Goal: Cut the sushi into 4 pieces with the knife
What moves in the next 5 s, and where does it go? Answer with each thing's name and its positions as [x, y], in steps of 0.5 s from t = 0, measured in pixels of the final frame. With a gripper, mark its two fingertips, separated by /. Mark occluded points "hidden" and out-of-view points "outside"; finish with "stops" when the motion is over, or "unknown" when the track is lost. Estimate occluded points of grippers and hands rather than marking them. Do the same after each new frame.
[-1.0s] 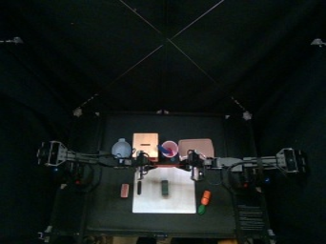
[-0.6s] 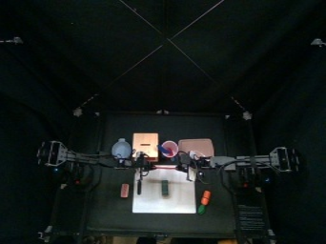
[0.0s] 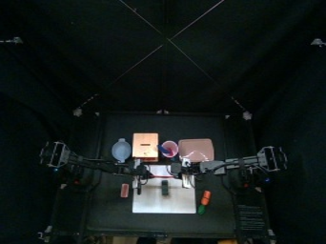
red knife: [165, 176] [165, 181] [165, 182] [164, 183] [164, 182] [164, 180] [165, 184] [166, 187] stops
sushi piece with green filling: [165, 182] [165, 182] [165, 182] [165, 182] [164, 179] [164, 175] stops
robot's left gripper: [152, 175]/[152, 178] [154, 180]/[153, 183] [154, 181]/[153, 183] [153, 183]/[152, 186] [153, 184]/[153, 186] [154, 176]/[154, 178] [154, 180]/[154, 182] [155, 187]/[154, 189] stops
robot's right gripper: [178, 178]/[178, 177] [180, 180]/[180, 179] [179, 180]/[179, 179] [178, 182]/[178, 181] [179, 183]/[179, 183] [179, 177]/[179, 177] [180, 181]/[180, 180] [181, 185]/[181, 184] stops

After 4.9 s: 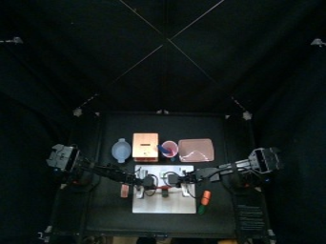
sushi piece with red filling: [165, 187] [165, 187] [165, 187] [165, 186] [165, 181] [164, 178] stops
robot's left gripper: [154, 187]/[154, 189] [154, 188]/[154, 191] [154, 189]/[154, 191] [154, 186]/[154, 189] [156, 180]/[155, 182] [156, 178]/[155, 181] [155, 187]/[154, 190] [155, 191]/[155, 193] [155, 191]/[154, 194] [155, 191]/[155, 193] [157, 182]/[156, 185]
robot's right gripper: [180, 185]/[179, 184] [180, 186]/[180, 185] [180, 186]/[180, 186] [179, 187]/[179, 186] [179, 181]/[179, 180] [179, 180]/[179, 180] [180, 189]/[180, 188] [181, 191]/[181, 190] [181, 191]/[181, 191] [182, 192]/[182, 191] [181, 185]/[180, 184]

